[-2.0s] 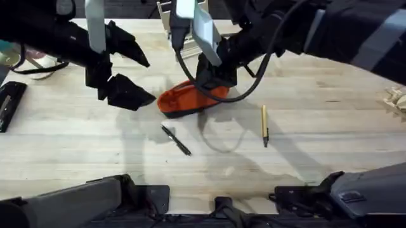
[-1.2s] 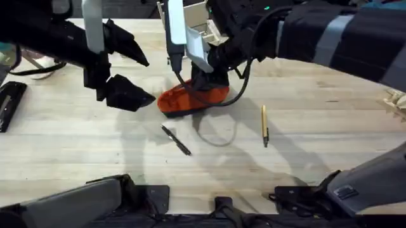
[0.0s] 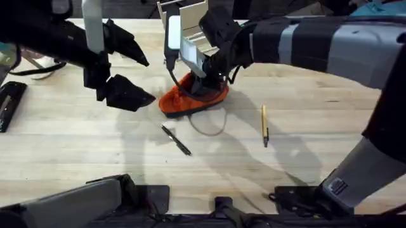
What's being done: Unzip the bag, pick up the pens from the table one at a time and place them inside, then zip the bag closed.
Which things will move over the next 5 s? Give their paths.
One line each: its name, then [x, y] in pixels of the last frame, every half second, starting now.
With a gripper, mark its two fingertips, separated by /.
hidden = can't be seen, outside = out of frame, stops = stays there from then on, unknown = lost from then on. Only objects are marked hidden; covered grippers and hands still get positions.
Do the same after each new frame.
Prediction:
robot's left gripper: [149, 63]/[157, 94] [149, 63]/[157, 94] [149, 63]/[157, 94] [149, 63]/[157, 94] [150, 71]/[158, 101] [149, 70]/[157, 101] [150, 70]/[157, 101] [138, 75]/[147, 105] [135, 75]/[144, 105] stops
robot's right gripper: [189, 90]/[189, 89] [189, 84]/[189, 84] [187, 96]/[192, 72] [197, 101]/[202, 76] [224, 86]/[241, 53] [234, 92]/[259, 66] [240, 105]/[272, 95] [243, 117]/[274, 114] [249, 113]/[278, 117] [246, 114]/[274, 117] [254, 115]/[266, 116]

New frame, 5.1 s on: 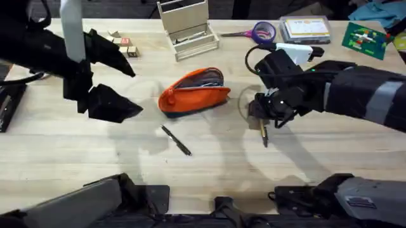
tan pen with black tip: [262, 126] [258, 112] [251, 80] [242, 60] hidden hidden hidden hidden hidden hidden [202, 85]
robot's right gripper: [257, 115]/[263, 115] [261, 113]/[261, 113] [254, 61]/[254, 61] [225, 55]/[225, 54] [204, 74]/[204, 74] [194, 83]/[194, 83] [194, 88]/[194, 88] [194, 96]/[190, 66] [189, 85]/[192, 51] [191, 82]/[212, 51] [173, 123]/[199, 96]

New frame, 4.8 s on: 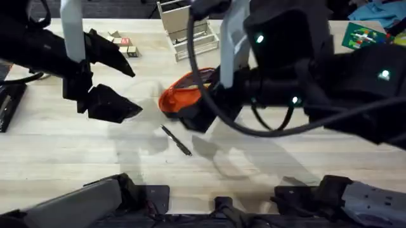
robot's left gripper: [135, 73]/[144, 104] [135, 73]/[144, 104] [130, 71]/[137, 104] [114, 71]/[120, 106] stops
robot's right gripper: [181, 106]/[206, 79] [175, 132]/[200, 105] [178, 136]/[203, 111] [167, 146]/[194, 121] [167, 150]/[192, 128] [168, 152]/[190, 132] [174, 147]/[186, 136] [190, 139]/[190, 138] [197, 123]/[197, 123] [221, 85]/[221, 85] [217, 82]/[217, 82]

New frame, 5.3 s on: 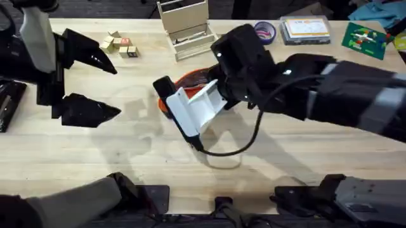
robot's left gripper: [117, 71]/[122, 107] [117, 71]/[122, 107] [116, 71]/[122, 106] [116, 71]/[122, 106] [116, 70]/[122, 106] [124, 78]/[126, 113] [130, 82]/[130, 112] [134, 84]/[133, 112] stops
robot's right gripper: [208, 84]/[208, 84] [202, 85]/[202, 85] [193, 89]/[193, 88] [194, 102]/[189, 72] [192, 94]/[195, 61] [189, 80]/[209, 49] [174, 100]/[199, 80] [164, 106]/[193, 92] [167, 103]/[198, 98] [165, 103]/[198, 100] [159, 99]/[192, 96]

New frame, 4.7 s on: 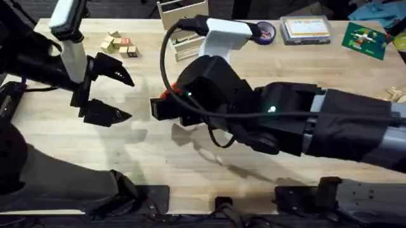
robot's left gripper: [134, 84]/[133, 112] [134, 84]/[133, 112] [134, 84]/[133, 112] [134, 84]/[133, 112] [134, 84]/[133, 112] [137, 80]/[137, 108] [138, 78]/[139, 106] [154, 84]/[151, 109] [166, 80]/[166, 102] [173, 88]/[173, 91] [173, 89]/[173, 89]
robot's right gripper: [164, 102]/[197, 98] [157, 100]/[189, 97] [151, 100]/[181, 96] [156, 97]/[178, 95] [167, 96]/[168, 96] [166, 91]/[166, 91] [166, 86]/[166, 86] [168, 84]/[168, 84] [168, 84]/[168, 84] [168, 84]/[168, 84] [182, 76]/[182, 76]

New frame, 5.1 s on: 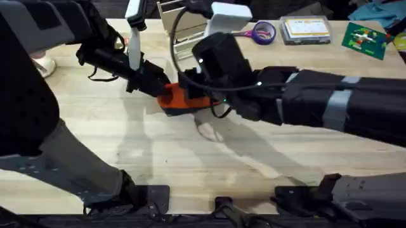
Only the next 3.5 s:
robot's left gripper: [173, 89]/[173, 89] [174, 89]/[174, 89] [175, 88]/[175, 88] [178, 87]/[178, 87] [174, 89]/[174, 89] [174, 82]/[175, 97] [172, 83]/[173, 103] [158, 50]/[162, 73]
robot's right gripper: [187, 75]/[187, 75] [214, 69]/[214, 69] [235, 69]/[235, 69] [245, 75]/[245, 75] [255, 55]/[284, 60] [254, 44]/[288, 45] [259, 40]/[296, 40] [276, 51]/[316, 49]

